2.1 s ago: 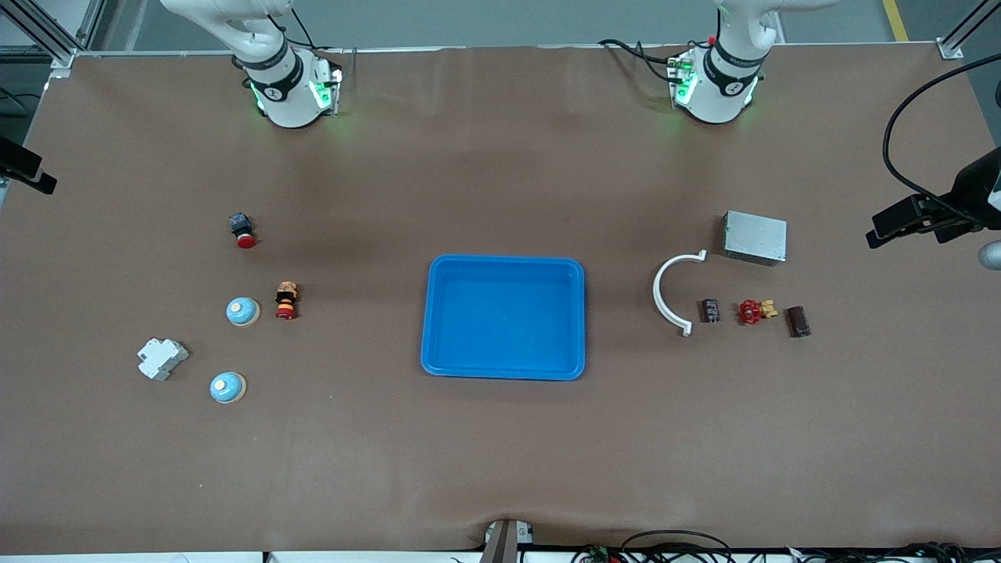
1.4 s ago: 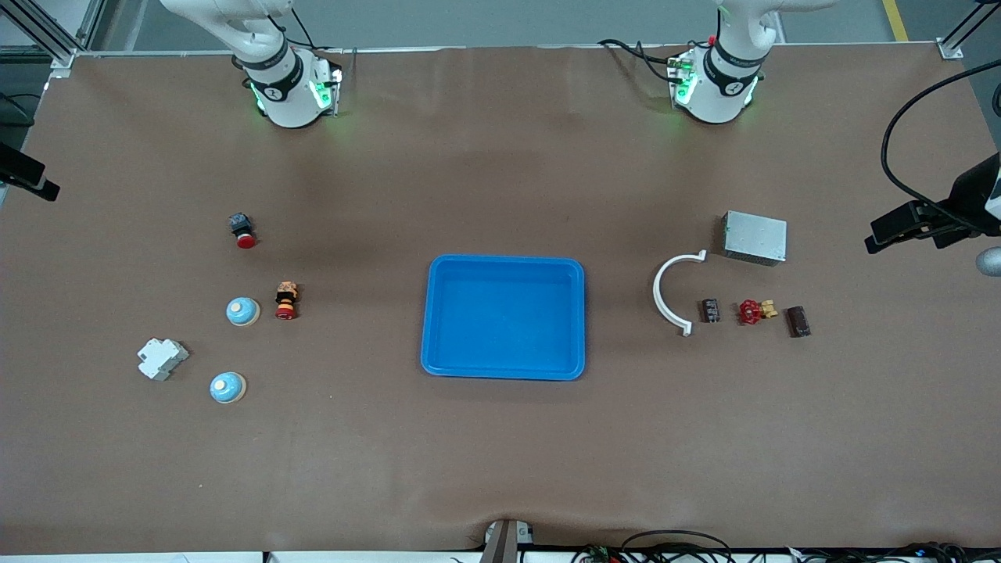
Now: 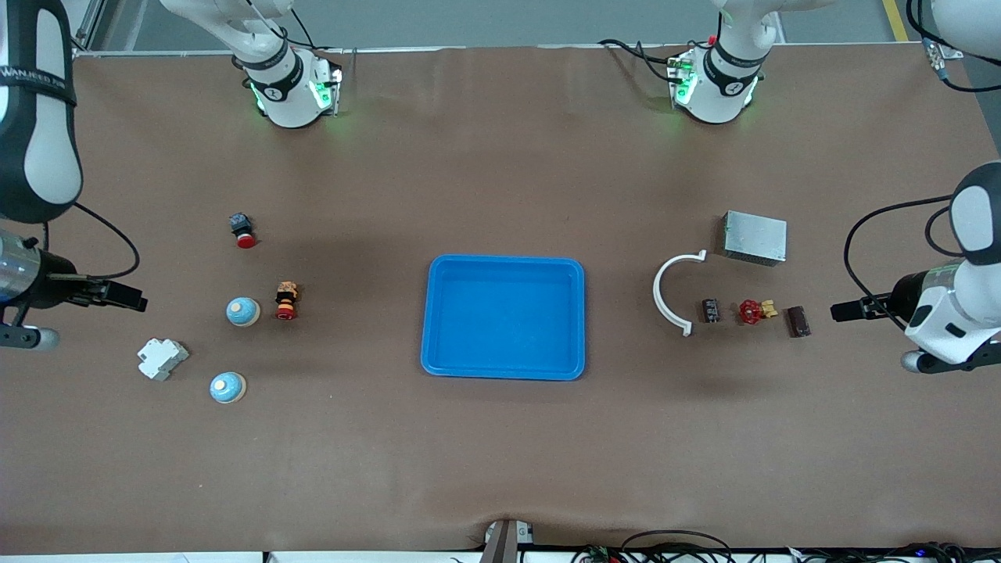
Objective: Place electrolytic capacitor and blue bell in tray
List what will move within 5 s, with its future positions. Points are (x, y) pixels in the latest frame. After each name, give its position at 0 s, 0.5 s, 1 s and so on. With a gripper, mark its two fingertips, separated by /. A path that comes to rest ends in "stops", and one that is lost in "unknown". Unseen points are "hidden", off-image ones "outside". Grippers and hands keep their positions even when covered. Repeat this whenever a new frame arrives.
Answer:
blue bell: (228, 386) (228, 386) (228, 386) (228, 386) (228, 386) (228, 386) (228, 386) (231, 383) (246, 368) (309, 346) (385, 324)
robot's left gripper: (836, 314)/(887, 305) (818, 331)/(864, 322) (798, 333)/(841, 325) (787, 324)/(829, 316) (785, 325)/(825, 316) (779, 327)/(818, 319) (781, 331)/(820, 322) (782, 333)/(816, 323) (782, 332)/(808, 325) (789, 331)/(801, 328) (798, 337)/(811, 333)
robot's right gripper: (91, 301)/(143, 306) (114, 326)/(163, 331) (155, 364)/(200, 370) (178, 378)/(220, 385) (193, 383)/(233, 390) (197, 385)/(236, 392) (201, 390)/(237, 396) (215, 391)/(240, 395) (226, 375)/(254, 380) (293, 347)/(321, 356) (408, 309)/(434, 321)

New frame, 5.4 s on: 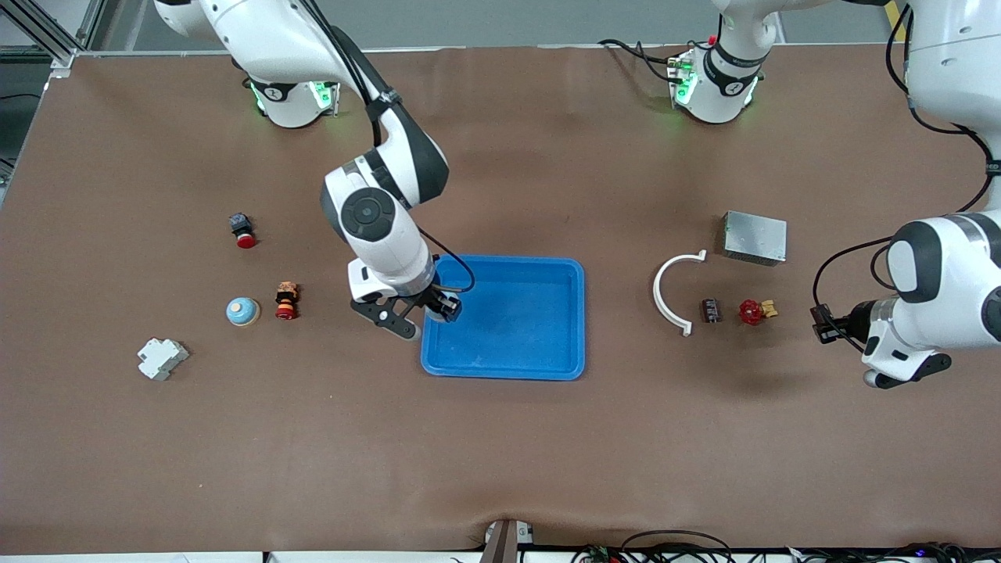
blue bell: (443, 306) (462, 304) (476, 300) (486, 294) (483, 299) stops
long dark brown capacitor: (823, 321) (762, 322) (675, 308) (595, 288) (568, 296) (565, 302) (563, 302) stops
robot's left gripper: (817, 330)/(831, 325) (760, 329)/(773, 321) (675, 316)/(686, 306) (596, 293)/(607, 283) (570, 300)/(580, 291) (568, 306)/(578, 296) (568, 307)/(577, 297) (560, 304)/(569, 295) stops
robot's right gripper: (424, 304)/(448, 316) (447, 299)/(470, 312) (458, 297)/(481, 309) (472, 290)/(494, 303) (471, 295)/(492, 307) (465, 298)/(487, 312) (462, 294)/(496, 314) (378, 296)/(423, 311) (239, 315)/(291, 319) (163, 333)/(213, 330) (184, 326)/(227, 323)

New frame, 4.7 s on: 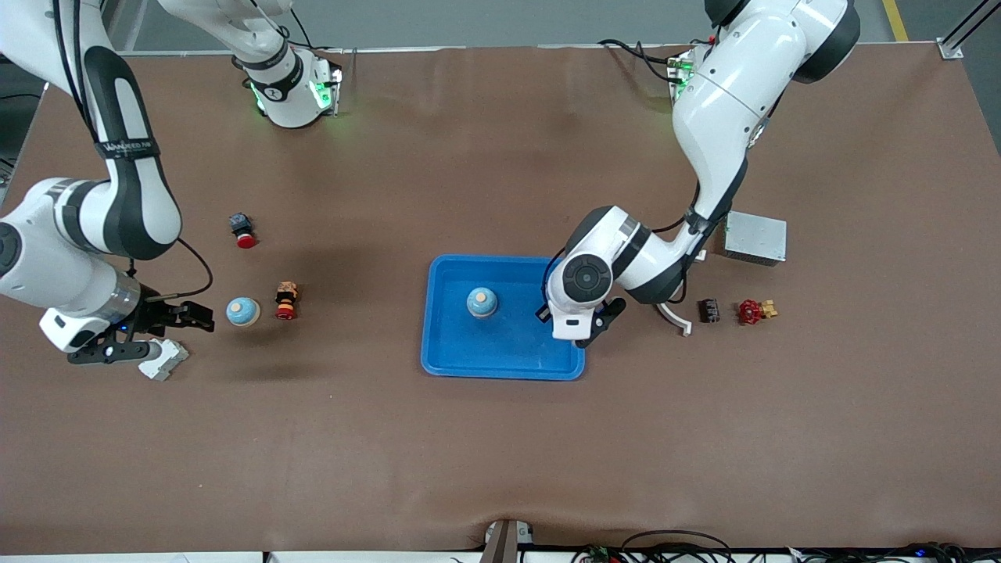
blue bell: (242, 311) (242, 311) (242, 311) (242, 311) (242, 311) (242, 311) (247, 314) (281, 320) (337, 328) (403, 338) (464, 348)
robot's left gripper: (554, 303)/(563, 294) (555, 305)/(565, 295) (545, 318)/(573, 291) (574, 338)/(603, 305) (644, 324)/(685, 297) (727, 308)/(774, 291) (725, 310)/(771, 301) (703, 304)/(745, 299) (701, 310)/(742, 305) (695, 313)/(735, 309) (692, 314)/(731, 310)
robot's right gripper: (164, 332)/(210, 327) (192, 324)/(234, 321) (199, 321)/(240, 318) (210, 319)/(249, 317) (213, 315)/(253, 312) (217, 312)/(254, 310) (231, 313)/(258, 311) (248, 321)/(277, 323) (351, 302)/(380, 311) (422, 315)/(448, 329) (450, 336)/(473, 353)

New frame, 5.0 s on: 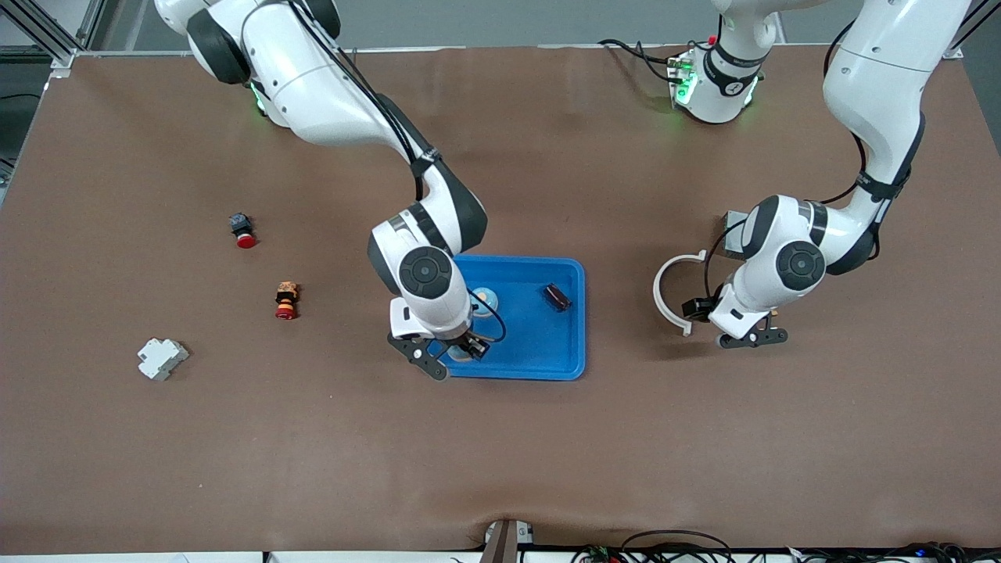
short black capacitor: (710, 310) (710, 310) (709, 310) (706, 313) (699, 320) (669, 333) (627, 338) (585, 343) (564, 343) stops
robot's left gripper: (692, 314)/(731, 310) (690, 314)/(730, 310) (701, 314)/(716, 312) (702, 316)/(716, 314) (701, 322)/(716, 318) (665, 335)/(678, 327) (614, 342)/(624, 330) (578, 347)/(588, 335) (562, 346)/(572, 335) (549, 349)/(558, 338) (550, 349)/(559, 338)
robot's right gripper: (449, 334)/(472, 351) (456, 340)/(477, 357) (466, 337)/(486, 354) (469, 335)/(489, 353) (467, 336)/(487, 354) (465, 338)/(485, 355) (461, 331)/(492, 357) (461, 321)/(493, 348) (406, 321)/(451, 338) (290, 332)/(344, 341) (141, 332)/(204, 327)

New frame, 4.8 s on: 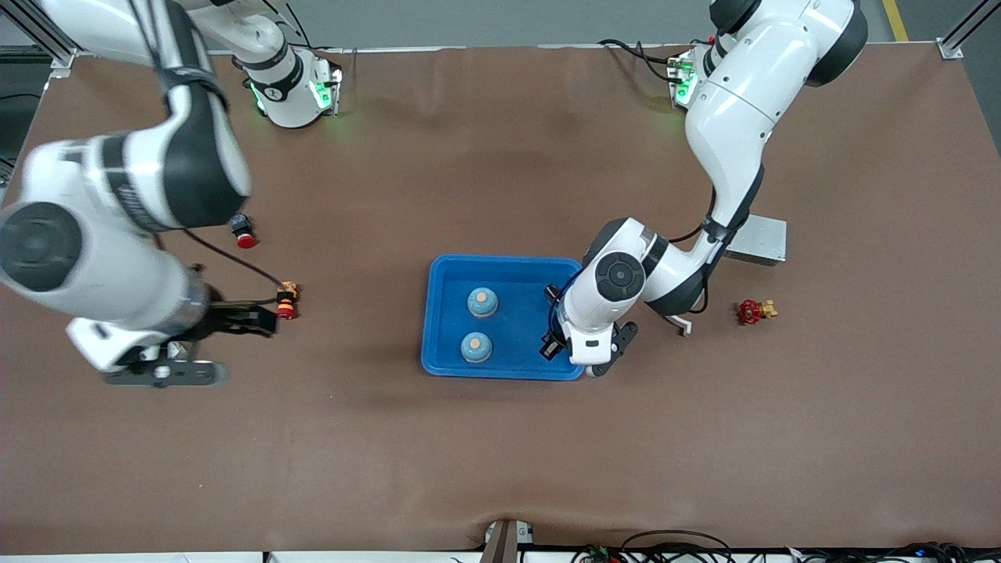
robot's left gripper: (550, 349)/(559, 338) (552, 349)/(561, 339) (554, 350)/(563, 339) (554, 350)/(563, 339) (543, 358)/(568, 329) (561, 345)/(591, 315) (605, 325)/(643, 300) (682, 292)/(727, 274) (759, 248)/(809, 241) (786, 226)/(835, 223) (776, 223)/(823, 219)
robot's right gripper: (204, 331)/(264, 331) (60, 320)/(127, 313) (33, 271)/(100, 266) (25, 249)/(91, 246) (22, 251)/(88, 249) (22, 252)/(88, 250) (13, 248)/(79, 248) (7, 227)/(73, 228) (5, 220)/(71, 222) outside/(66, 228) (9, 229)/(73, 231)

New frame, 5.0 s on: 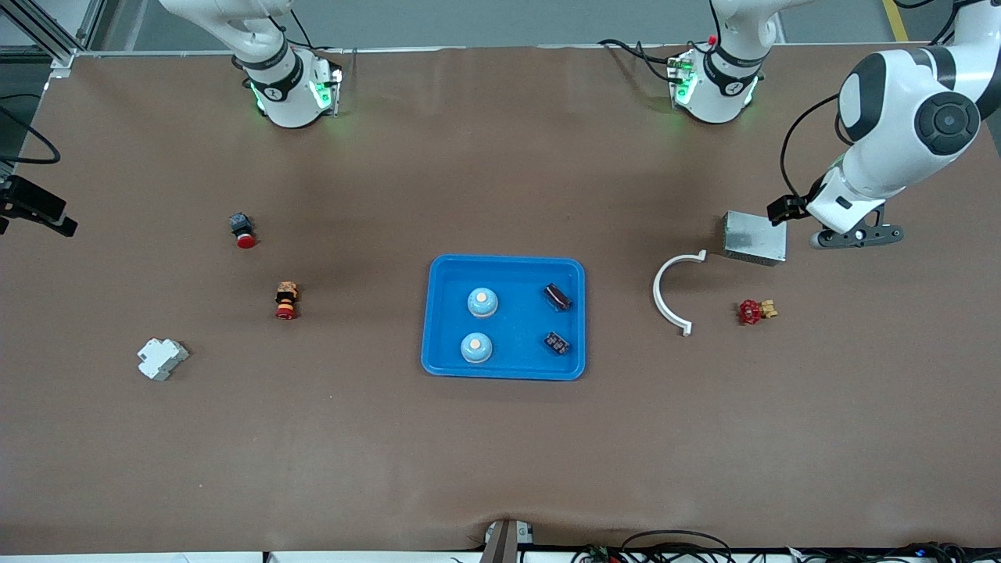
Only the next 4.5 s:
robot's left gripper: (775, 222)/(823, 218) (793, 222)/(844, 218) (840, 234)/(899, 231) (874, 237)/(937, 232) (875, 238)/(937, 233) (868, 238)/(931, 234) (852, 239)/(914, 237) stops

